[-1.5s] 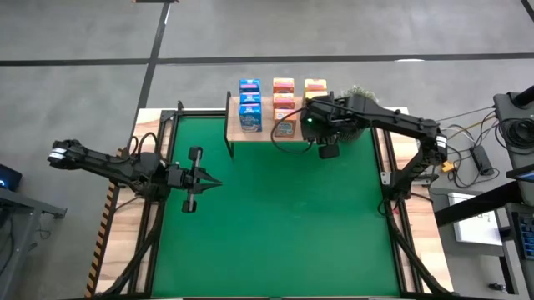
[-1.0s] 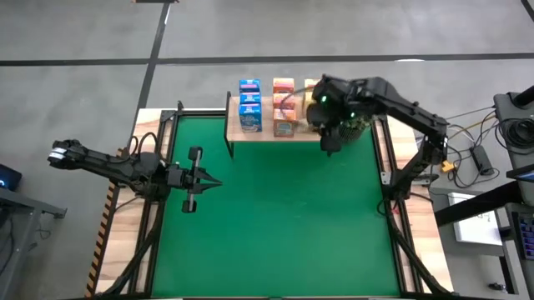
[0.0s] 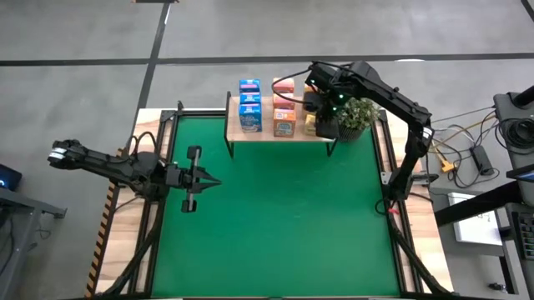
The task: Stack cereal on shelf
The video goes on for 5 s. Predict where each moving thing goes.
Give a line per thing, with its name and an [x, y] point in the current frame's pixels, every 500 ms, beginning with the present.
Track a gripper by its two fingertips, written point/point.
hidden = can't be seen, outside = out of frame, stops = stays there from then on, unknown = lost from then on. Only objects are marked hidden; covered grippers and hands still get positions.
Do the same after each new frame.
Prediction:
robot's right gripper: [315, 127]/[316, 119] [315, 127]/[315, 118] [314, 126]/[314, 117] [314, 124]/[314, 112] [310, 120]/[312, 108] [304, 144]/[304, 136] [303, 156]/[303, 156] [304, 145]/[304, 145] [306, 139]/[306, 139] [308, 138]/[308, 138] [311, 138]/[311, 138]

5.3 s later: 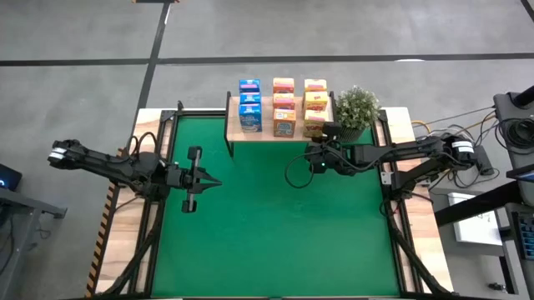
robot's left gripper: [221, 183]/[221, 183] [221, 183]/[221, 183] [221, 183]/[221, 183] [226, 190]/[226, 190] [223, 199]/[223, 199] [215, 196]/[215, 196] [208, 193]/[208, 193] stops
robot's right gripper: [312, 138]/[312, 138] [312, 137]/[312, 137] [312, 140]/[312, 140] [285, 182]/[285, 182] [301, 188]/[301, 188] [311, 187]/[311, 187] [321, 186]/[321, 186] [323, 188]/[323, 188] [329, 183]/[329, 183] [335, 181]/[335, 181] [341, 176]/[341, 176]

